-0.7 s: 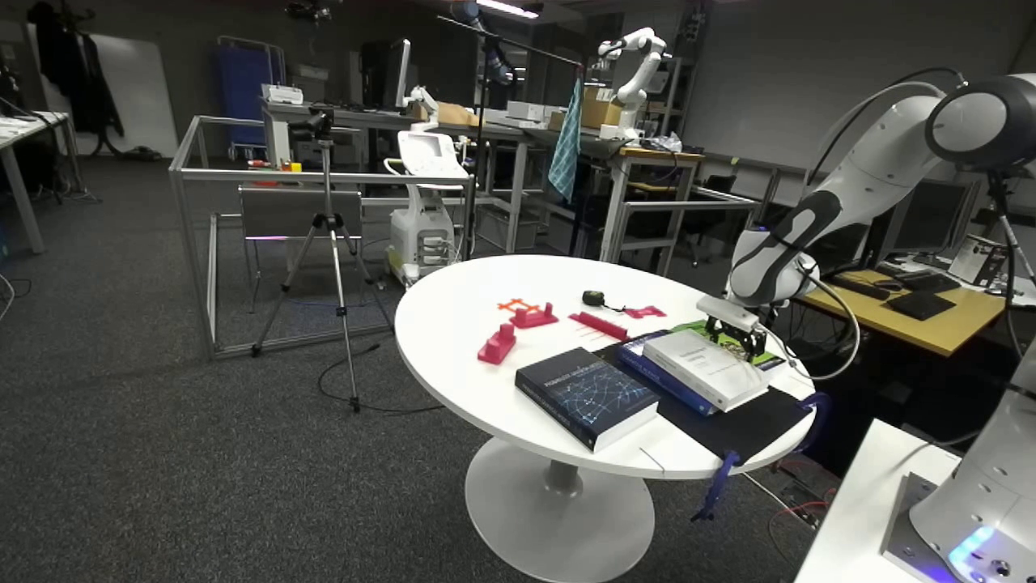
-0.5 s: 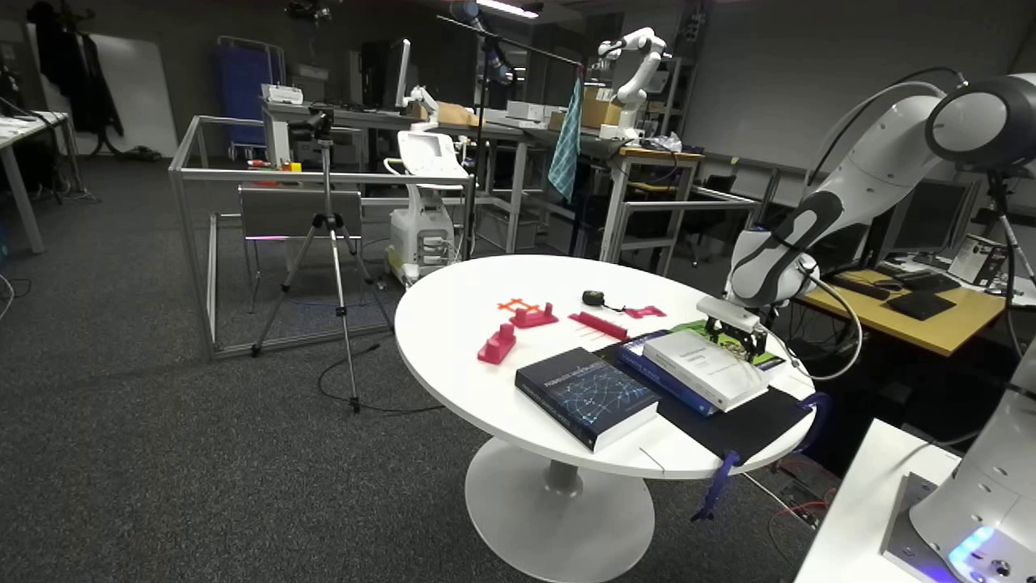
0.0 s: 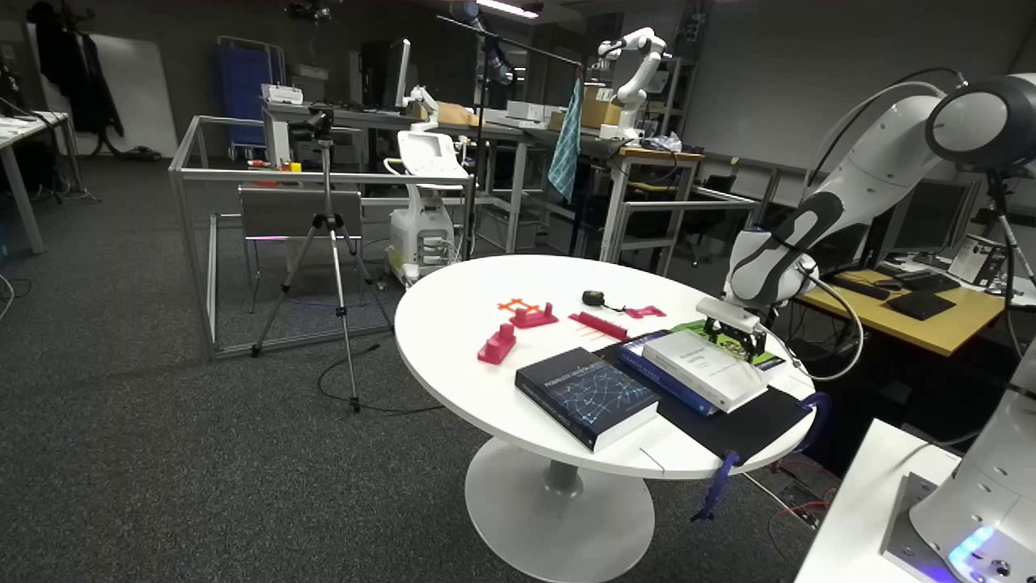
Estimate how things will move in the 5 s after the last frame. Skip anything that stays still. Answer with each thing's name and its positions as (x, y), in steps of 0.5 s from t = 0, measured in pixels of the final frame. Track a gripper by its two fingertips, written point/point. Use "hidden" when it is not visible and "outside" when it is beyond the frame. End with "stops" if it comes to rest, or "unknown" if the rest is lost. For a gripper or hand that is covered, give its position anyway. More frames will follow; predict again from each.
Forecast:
gripper: (744, 364)/(712, 349) (741, 365)/(709, 350) (747, 337)/(717, 320) (786, 322)/(749, 312) (803, 328)/(764, 326) (813, 347)/(780, 356) (821, 356)/(801, 374) (821, 357)/(800, 375) (807, 359)/(787, 373) (789, 370)/(777, 384) (772, 388)/(764, 406)

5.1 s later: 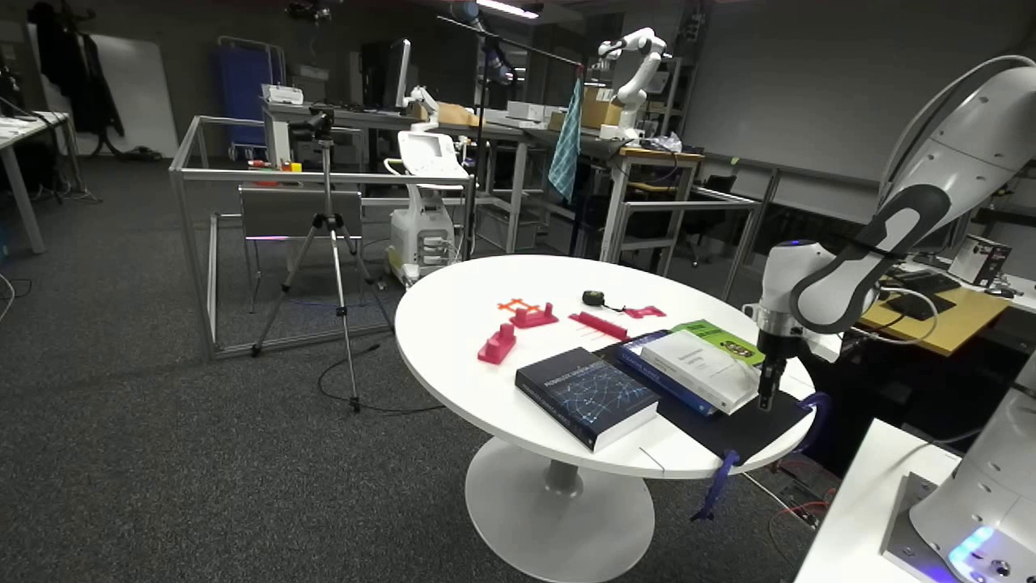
gripper: (770, 389)/(763, 408) (759, 394)/(750, 413) (756, 394)/(746, 412) (752, 395)/(738, 411) (747, 394)/(730, 409) (741, 396)/(722, 408) (745, 391)/(729, 405) (752, 382)/(740, 399) (742, 365)/(728, 377) (759, 320)/(748, 325) (806, 283)/(798, 294)

